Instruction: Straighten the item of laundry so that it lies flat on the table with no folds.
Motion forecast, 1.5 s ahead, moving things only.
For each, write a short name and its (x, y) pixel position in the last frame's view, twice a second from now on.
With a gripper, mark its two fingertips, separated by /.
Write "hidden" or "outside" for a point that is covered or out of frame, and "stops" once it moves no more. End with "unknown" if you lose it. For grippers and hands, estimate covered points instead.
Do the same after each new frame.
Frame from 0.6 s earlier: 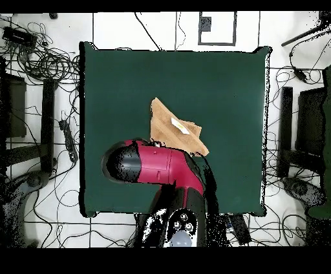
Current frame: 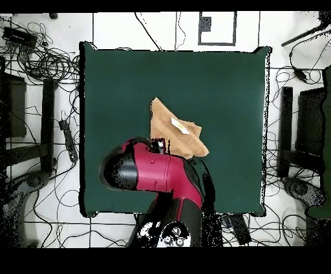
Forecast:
black two-finger gripper on red arm: (145, 141)/(160, 141) (137, 158)/(153, 157) (119, 204)/(138, 203) (108, 218)/(127, 217)

